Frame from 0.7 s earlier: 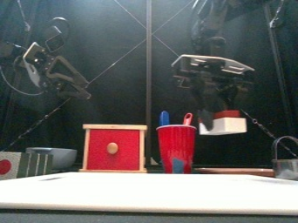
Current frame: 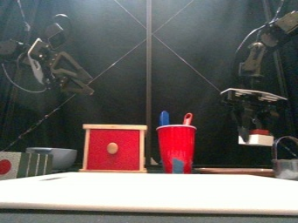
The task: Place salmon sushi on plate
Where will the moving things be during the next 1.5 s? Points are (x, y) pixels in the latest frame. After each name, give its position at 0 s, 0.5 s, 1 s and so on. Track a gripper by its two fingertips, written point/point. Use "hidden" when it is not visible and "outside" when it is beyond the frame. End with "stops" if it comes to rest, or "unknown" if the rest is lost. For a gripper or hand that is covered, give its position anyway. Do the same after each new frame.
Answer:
salmon sushi piece: (256, 138) (262, 151) (266, 164) (267, 167)
right gripper: (245, 142)/(262, 138) (254, 154)/(268, 151) (258, 165)/(275, 162) (256, 166)/(279, 163)

